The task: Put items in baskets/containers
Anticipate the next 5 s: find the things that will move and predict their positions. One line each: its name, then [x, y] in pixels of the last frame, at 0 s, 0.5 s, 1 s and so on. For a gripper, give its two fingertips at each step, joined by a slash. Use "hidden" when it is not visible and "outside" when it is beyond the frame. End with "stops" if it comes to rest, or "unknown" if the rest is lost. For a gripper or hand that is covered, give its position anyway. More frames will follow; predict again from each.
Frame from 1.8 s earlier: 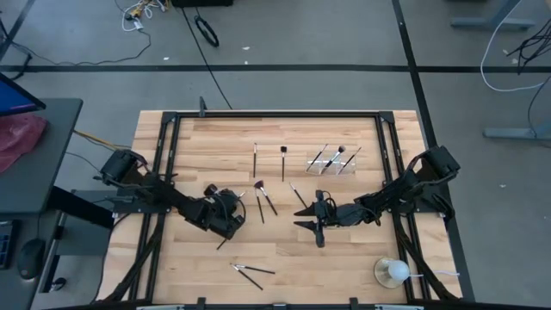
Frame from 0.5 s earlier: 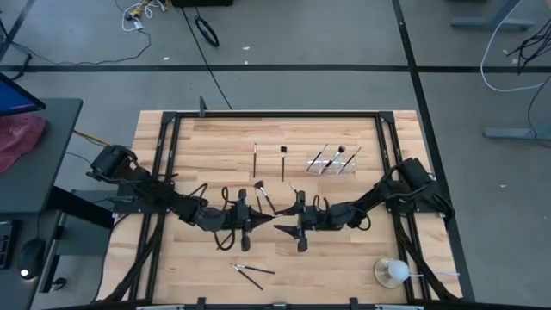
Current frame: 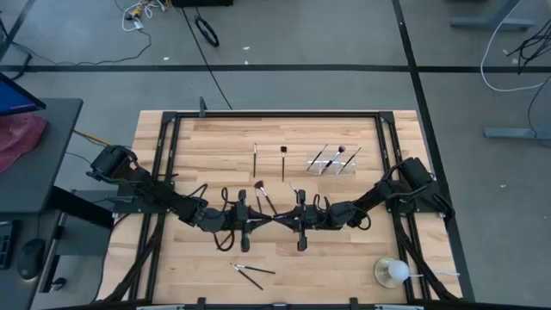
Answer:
black makeup brush with pale tip: [271, 217] [326, 184] [357, 163] [354, 162] [351, 162] stops
thin black makeup brush: [300, 197] [300, 197] [300, 197] [300, 197] [300, 197] [300, 197] [300, 197] [300, 197] [300, 197] [302, 199] [297, 218]
robot's right gripper: [274, 220]/[274, 218] [322, 182]/[322, 182] [356, 156]/[357, 156] [348, 161]/[349, 161] [348, 158]/[354, 155] [347, 146]/[355, 140] [311, 208]/[312, 201] [302, 213]/[304, 207] [297, 202]/[301, 194] [302, 199]/[302, 198] [293, 218]/[294, 218]

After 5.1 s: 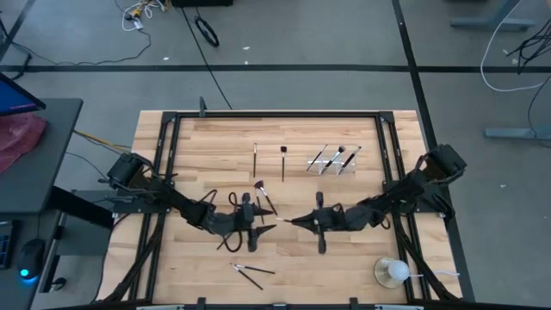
thin black makeup brush: [295, 222] [296, 225] [296, 223] [292, 211] [298, 193] [307, 173] [314, 158] stops
robot's left gripper: [274, 213]/[277, 225] [286, 215]/[286, 229] [288, 222]/[288, 228] [290, 213]/[290, 214] [311, 162]/[311, 163] [315, 156]/[315, 157] [313, 157]/[313, 159] [314, 155]/[315, 160] [313, 139]/[315, 145] [284, 163]/[285, 167] [260, 190]/[262, 193]
robot's right gripper: [292, 223]/[292, 222] [293, 225]/[293, 225] [293, 225]/[293, 225] [304, 218]/[305, 212] [330, 214]/[332, 208] [327, 216]/[328, 211] [326, 216]/[327, 212] [326, 215]/[327, 210] [325, 213]/[327, 208] [316, 218]/[318, 213] [301, 218]/[302, 214]

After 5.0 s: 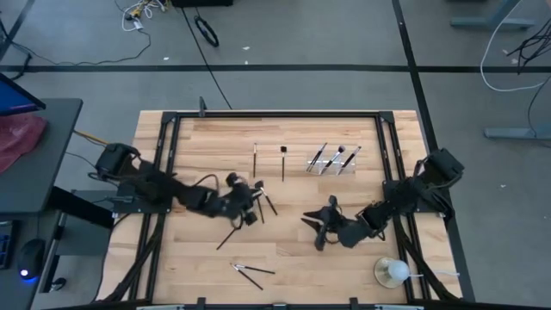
fan makeup brush: [266, 197] [266, 197] [266, 199] [280, 196] [279, 200] [276, 202] [277, 203] [279, 205] [281, 208] [282, 208] [295, 205]
thin black makeup brush: [259, 206] [259, 206] [261, 218] [257, 252] [254, 269] stops
robot's left gripper: [260, 190]/[262, 193] [247, 196]/[248, 200] [249, 199]/[251, 202] [251, 199]/[253, 202] [261, 200]/[262, 204] [282, 198]/[284, 211] [284, 205]/[284, 207] [285, 204]/[285, 205] [292, 213]/[292, 215] [291, 211]/[292, 214] [296, 206]/[296, 218]
robot's right gripper: [301, 218]/[302, 214] [273, 212]/[277, 202] [277, 207]/[279, 203] [294, 203]/[294, 203] [288, 207]/[288, 207] [287, 209]/[287, 209] [287, 211]/[287, 209] [298, 210]/[300, 200] [294, 223]/[295, 213] [284, 220]/[284, 219] [291, 211]/[291, 210]

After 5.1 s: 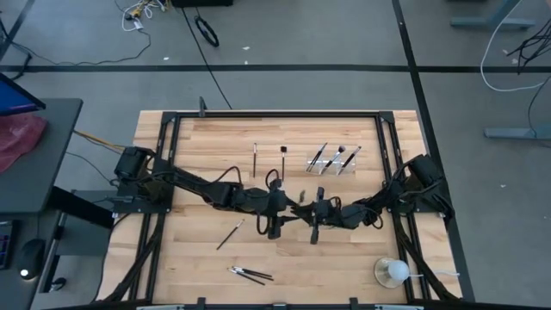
fan makeup brush: [299, 204] [297, 206] [296, 207] [296, 207] [296, 207] [314, 186] [333, 166] [341, 153] [336, 156] stops
robot's right gripper: [291, 211]/[291, 210] [290, 212]/[291, 210] [303, 218]/[304, 207] [296, 213]/[297, 203] [295, 205]/[295, 204] [332, 172]/[332, 171] [347, 150]/[347, 149] [338, 150]/[338, 150] [333, 155]/[335, 154] [332, 155]/[339, 151] [332, 158]/[342, 152]

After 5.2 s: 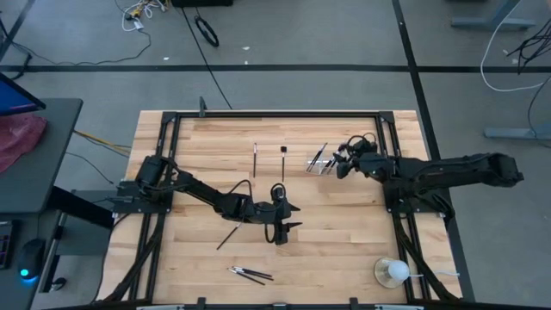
black makeup brush with silver ferrule: [231, 234] [231, 234] [231, 234] [231, 234] [231, 234] [234, 226] [242, 219] [267, 220] [276, 223] [291, 207] [317, 180]
robot's left gripper: [300, 210]/[302, 222] [292, 206]/[295, 219] [242, 218]/[246, 231] [223, 236]/[229, 248] [226, 228]/[231, 236] [229, 226]/[229, 227] [240, 216]/[241, 216] [272, 222]/[272, 223] [273, 222]/[274, 223] [273, 220]/[274, 224] [273, 212]/[275, 223]
robot's right gripper: [333, 154]/[344, 147] [325, 160]/[332, 150] [308, 212]/[310, 200] [301, 212]/[303, 200] [299, 209]/[302, 198] [299, 209]/[302, 198] [300, 221]/[300, 209] [285, 230]/[284, 217] [281, 229]/[280, 219] [281, 223]/[281, 221] [325, 175]/[325, 174]

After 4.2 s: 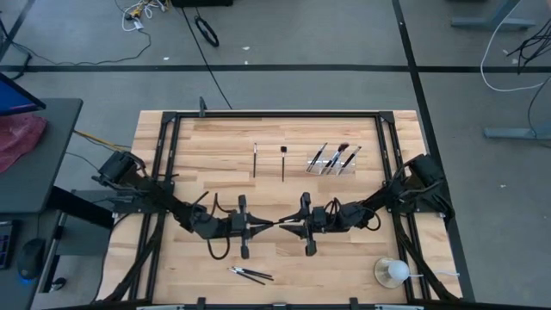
black makeup brush with silver ferrule: [276, 223] [301, 196] [327, 169] [331, 160] stops
robot's left gripper: [273, 222]/[274, 223] [273, 218]/[274, 226] [273, 210]/[275, 221] [273, 209]/[276, 220] [273, 209]/[276, 220] [273, 209]/[275, 220] [273, 210]/[275, 220] [272, 210]/[275, 220] [260, 171]/[267, 178] [248, 157]/[259, 163] [249, 163]/[254, 167]
robot's right gripper: [280, 227]/[279, 222] [293, 210]/[294, 210] [338, 156]/[338, 156] [332, 152]/[333, 152] [327, 158]/[327, 157] [325, 160]/[328, 158] [328, 149]/[337, 142] [316, 176]/[320, 166] [297, 226]/[298, 216] [288, 229]/[288, 219] [287, 228]/[288, 218]

